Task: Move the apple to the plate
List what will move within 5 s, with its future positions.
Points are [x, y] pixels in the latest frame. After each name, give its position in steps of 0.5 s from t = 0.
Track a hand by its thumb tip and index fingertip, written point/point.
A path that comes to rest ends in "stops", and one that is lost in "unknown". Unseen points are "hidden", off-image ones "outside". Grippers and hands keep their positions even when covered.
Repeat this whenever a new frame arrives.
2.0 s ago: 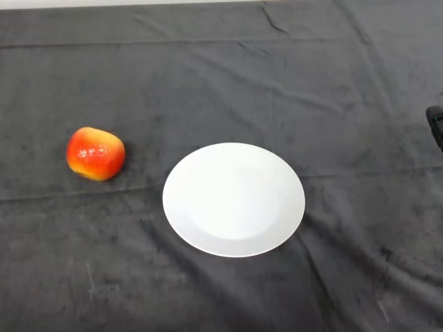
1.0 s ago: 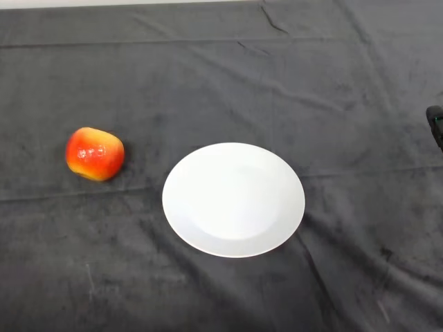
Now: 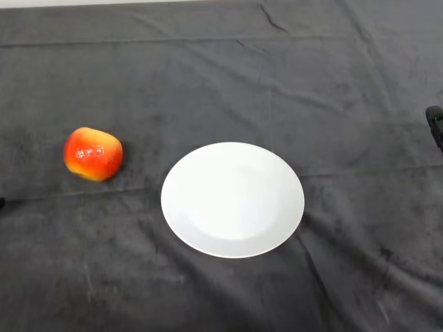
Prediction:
red and yellow apple: [94, 154] [94, 154] [94, 154] [94, 154] [94, 154] [94, 154] [94, 154] [102, 161] [105, 159] [153, 121] [195, 147]
left robot hand: [4, 202]/[0, 111] [42, 216]/[0, 120] [62, 208]/[0, 113] [89, 204]/[2, 104] [114, 197]/[28, 90] [132, 194]/[55, 85] [131, 183]/[105, 113] [131, 178]/[124, 134] [134, 178]/[129, 134] [177, 145]/[181, 96] [217, 173]/[226, 127]

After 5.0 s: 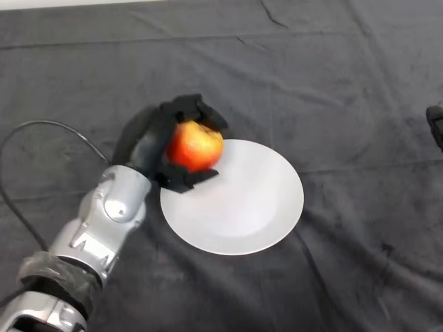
red and yellow apple: [195, 147] [231, 174] [239, 179] [246, 183] [244, 172] [252, 179] [245, 177] [248, 179] [248, 174] [250, 178] [251, 177]
left robot hand: [217, 173]/[226, 127] [251, 203]/[267, 158] [258, 208]/[275, 165] [253, 227]/[263, 118] [235, 228]/[239, 98] [189, 183]/[170, 38] [129, 170]/[82, 26] [44, 127]/[0, 3] outside outside outside

